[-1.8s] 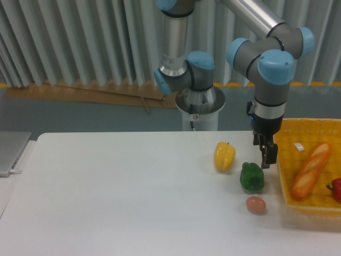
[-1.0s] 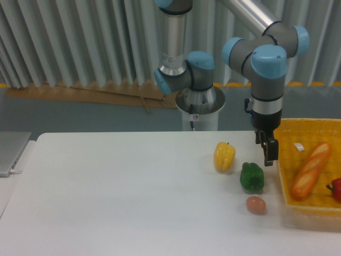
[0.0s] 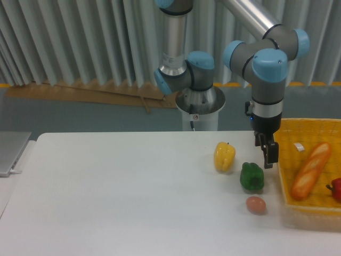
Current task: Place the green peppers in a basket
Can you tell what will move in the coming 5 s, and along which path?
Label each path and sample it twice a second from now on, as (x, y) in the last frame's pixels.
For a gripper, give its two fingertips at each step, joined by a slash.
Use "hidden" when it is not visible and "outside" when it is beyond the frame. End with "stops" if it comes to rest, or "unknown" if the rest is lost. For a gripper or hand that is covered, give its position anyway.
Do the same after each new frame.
gripper: (270, 167)/(262, 146) (261, 169)/(241, 151) (273, 157)/(248, 143) (272, 152)/(246, 141) (267, 158)/(241, 148) (265, 168)/(239, 159) (272, 173)/(246, 164) (273, 175)/(247, 166) (272, 178)/(246, 168) (271, 179)/(245, 170) (269, 180)/(243, 171)

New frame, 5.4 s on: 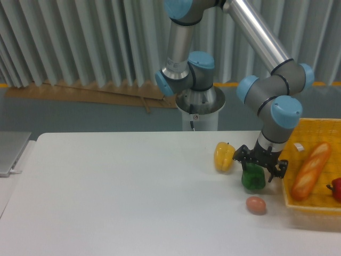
green bell pepper: (254, 177) (254, 177) (254, 177) (254, 177) (254, 177) (254, 177) (254, 177) (255, 177) (255, 175) (254, 172) (253, 168)
gripper: (269, 179)/(243, 170) (269, 174)/(243, 164) (270, 173)/(244, 163) (270, 174)/(244, 164) (269, 177)/(244, 166) (269, 180)/(243, 170) (266, 182)/(244, 171) (261, 182)/(247, 174) (262, 180)/(249, 173) (260, 177)/(248, 170) (258, 173)/(247, 167)

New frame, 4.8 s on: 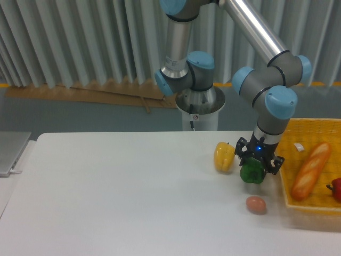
green bell pepper: (253, 170) (254, 165) (266, 160) (278, 154) (290, 149) (293, 149) (300, 144) (303, 143) (299, 147) (293, 146) (294, 146)
gripper: (258, 174)/(247, 168) (259, 169)/(247, 163) (268, 162)/(257, 156) (277, 159)/(267, 151) (295, 153)/(288, 145) (298, 156)/(293, 146) (301, 148)/(298, 139) (306, 147)/(304, 137) (306, 152)/(302, 131) (308, 153)/(303, 132) (273, 159)/(265, 139)

